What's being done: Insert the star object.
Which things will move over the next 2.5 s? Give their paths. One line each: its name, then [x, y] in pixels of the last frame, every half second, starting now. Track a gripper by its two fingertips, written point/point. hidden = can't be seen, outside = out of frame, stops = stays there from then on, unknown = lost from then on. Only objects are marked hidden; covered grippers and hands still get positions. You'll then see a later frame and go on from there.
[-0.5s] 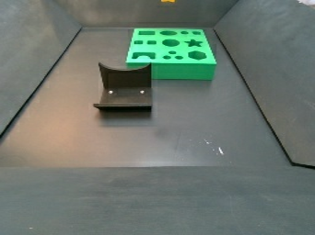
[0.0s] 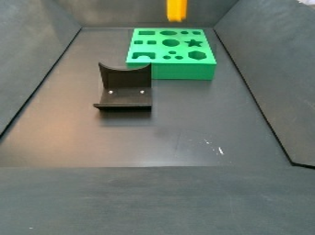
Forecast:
yellow star peg: [177, 10] [187, 18] [194, 20] [197, 21] stops
robot gripper: outside outside [190, 1]/[212, 0] [190, 3]/[211, 2] [189, 7]/[210, 5] [188, 9]/[209, 7]

